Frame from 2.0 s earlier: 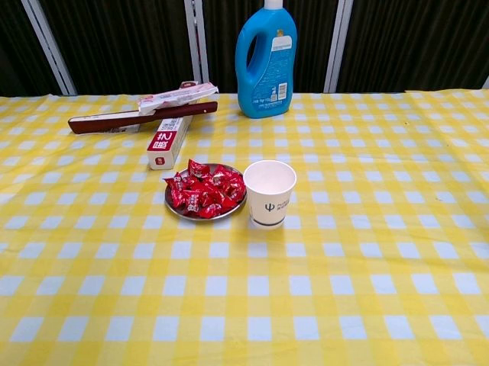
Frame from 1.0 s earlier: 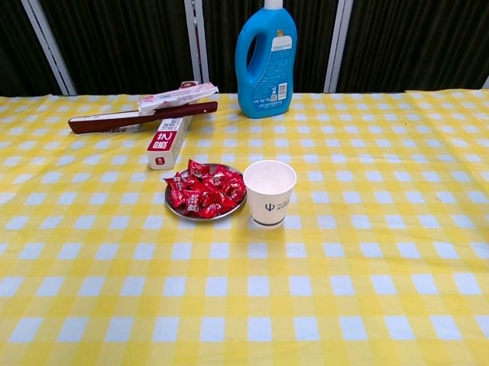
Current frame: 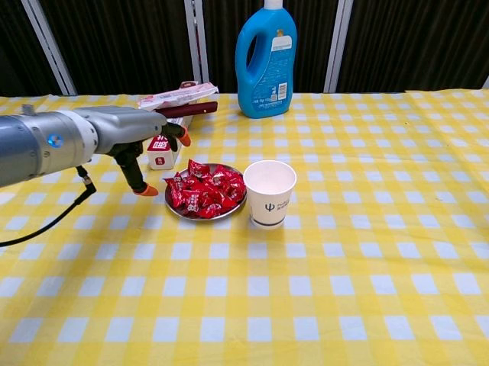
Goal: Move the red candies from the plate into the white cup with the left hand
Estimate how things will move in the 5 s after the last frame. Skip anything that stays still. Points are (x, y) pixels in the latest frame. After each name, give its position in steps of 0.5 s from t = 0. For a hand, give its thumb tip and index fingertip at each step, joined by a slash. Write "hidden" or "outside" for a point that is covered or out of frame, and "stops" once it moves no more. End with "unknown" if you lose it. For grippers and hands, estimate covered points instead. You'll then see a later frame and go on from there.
red wrapped candy: (175, 184) (174, 184) (169, 184) (159, 185) (152, 185) stops
red wrapped candy: (198, 169) (201, 171) (202, 177) (194, 183) (196, 160) (224, 128) (258, 156) (269, 177) (274, 187) stops
red wrapped candy: (191, 183) (191, 184) (192, 186) (189, 172) (189, 147) (215, 113) (257, 156) (271, 193) hidden hidden hidden
red wrapped candy: (179, 197) (182, 197) (189, 194) (197, 191) stops
five-fingered robot hand: (157, 193)/(189, 145) (184, 202)/(209, 158) (190, 205)/(210, 171) (189, 197)/(200, 177) (195, 169)/(200, 157) (224, 138)/(228, 122) (258, 168)/(265, 150) (257, 175)/(270, 150) (229, 165)/(249, 132) (184, 200)/(212, 157) (190, 209)/(213, 171)

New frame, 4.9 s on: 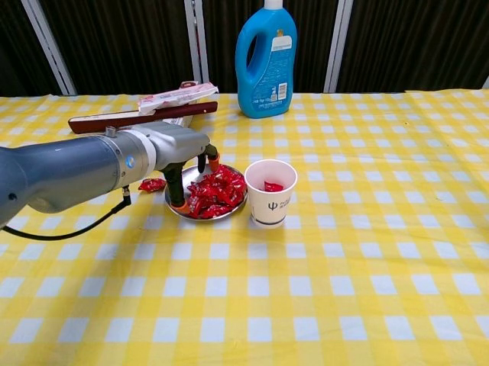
red wrapped candy: (208, 191) (206, 188) (206, 174) (219, 137) (250, 144) (269, 171) (272, 183) stops
red wrapped candy: (215, 210) (214, 207) (211, 203) (209, 203) (209, 203) (209, 203) (209, 203) (209, 203) (209, 203) (208, 199) (206, 197)
red wrapped candy: (196, 206) (186, 201) (179, 200) (177, 200) stops
red wrapped candy: (198, 190) (190, 190) (183, 189) stops
five-fingered robot hand: (189, 210)/(214, 170) (193, 205)/(210, 177) (196, 186)/(208, 167) (212, 148)/(219, 131) (242, 154)/(248, 137) (259, 175)/(270, 153) (240, 173)/(257, 144) (188, 194)/(212, 156) (190, 214)/(212, 179) (203, 213)/(220, 185) (201, 203)/(209, 188)

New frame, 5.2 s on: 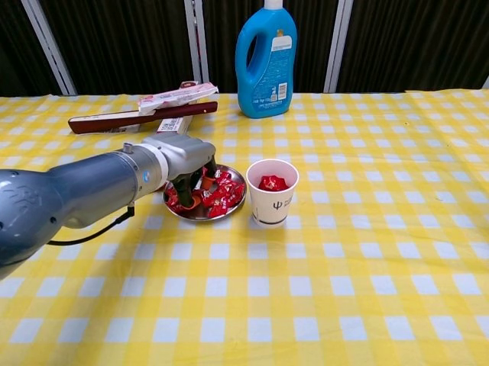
red wrapped candy: (152, 185) (152, 185) (152, 185) (152, 185) (152, 185) (152, 185) (152, 185) (152, 186) (151, 185) (160, 158) (231, 150)
red wrapped candy: (206, 196) (207, 156) (252, 150) (277, 168) (280, 173) stops
five-fingered robot hand: (199, 199)/(205, 189) (201, 159)/(205, 148) (244, 153)/(249, 141) (265, 175)/(274, 154) (234, 165)/(249, 136) (161, 167)/(178, 137) (128, 191)/(142, 169) (143, 195)/(153, 178) (148, 192)/(152, 180) (157, 165)/(162, 152) (229, 158)/(234, 144)

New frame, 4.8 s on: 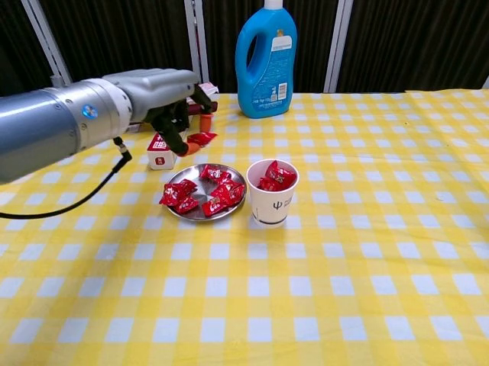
red wrapped candy: (201, 139) (277, 168) (271, 176) (275, 184) stops
red wrapped candy: (172, 195) (172, 195) (172, 195) (172, 195) (172, 195) (173, 195) (178, 199) (184, 201) (188, 203) (193, 204) (199, 207)
red wrapped candy: (185, 188) (185, 188) (185, 188) (185, 188) (185, 188) (185, 188) (185, 189) (186, 193) (189, 192) (192, 192) (198, 194)
five-fingered robot hand: (199, 146)/(204, 132) (274, 176)/(279, 162) (270, 186)/(277, 165) (249, 165)/(265, 126) (186, 185)/(202, 151) (163, 200)/(177, 172) (168, 203)/(179, 183) (173, 202)/(181, 190) (179, 196)/(186, 186) (186, 196)/(194, 184) (196, 198)/(207, 185)

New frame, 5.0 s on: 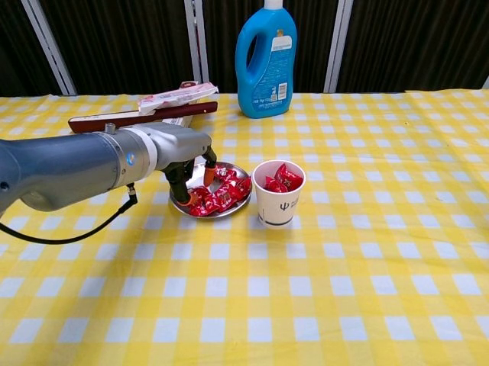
red wrapped candy: (199, 207) (197, 208) (200, 211) (198, 176) (245, 147) (274, 169) stops
red wrapped candy: (198, 194) (192, 197) (191, 199) (189, 199) (189, 199) (189, 199) (189, 199) (189, 199) (189, 199) (193, 198) (194, 197)
five-fingered robot hand: (196, 198)/(207, 185) (189, 209)/(199, 196) (194, 214)/(197, 203) (198, 181)/(200, 171) (241, 150)/(243, 138) (272, 185)/(281, 161) (257, 158)/(267, 130) (182, 178)/(194, 152) (173, 197)/(183, 171) (186, 204)/(197, 181) (191, 207)/(197, 189)

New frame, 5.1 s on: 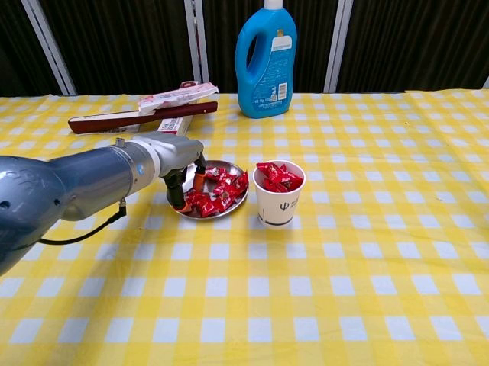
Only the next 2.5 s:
red wrapped candy: (194, 197) (204, 186) (244, 155) (284, 169) (283, 178) (283, 179)
five-fingered robot hand: (191, 208)/(196, 191) (201, 192)/(205, 181) (242, 163)/(246, 150) (282, 178)/(287, 162) (281, 187)/(294, 153) (224, 127)/(241, 75)

